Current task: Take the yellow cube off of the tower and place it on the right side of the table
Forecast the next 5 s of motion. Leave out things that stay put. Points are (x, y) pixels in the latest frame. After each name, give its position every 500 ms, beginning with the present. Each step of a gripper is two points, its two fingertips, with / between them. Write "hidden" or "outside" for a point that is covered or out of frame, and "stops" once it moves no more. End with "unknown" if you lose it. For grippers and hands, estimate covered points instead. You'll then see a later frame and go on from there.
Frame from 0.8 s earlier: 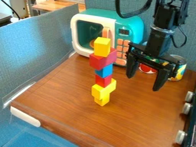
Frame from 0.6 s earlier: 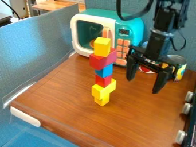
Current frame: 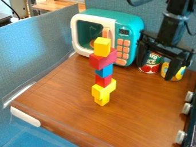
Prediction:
yellow cube: (102, 47) (102, 47) (102, 47) (102, 47) (104, 47) (105, 48) (117, 44) (144, 72) (139, 96) (130, 103) (134, 108)
black robot gripper: (140, 67)/(167, 80) (124, 53)/(152, 65) (99, 39)/(127, 46) (89, 39)/(116, 44) (92, 45)/(115, 50) (96, 47)/(113, 50) (107, 43)/(125, 47) (135, 69)/(151, 77) (130, 93)/(145, 101) (122, 100)/(136, 109) (124, 103)/(140, 113)

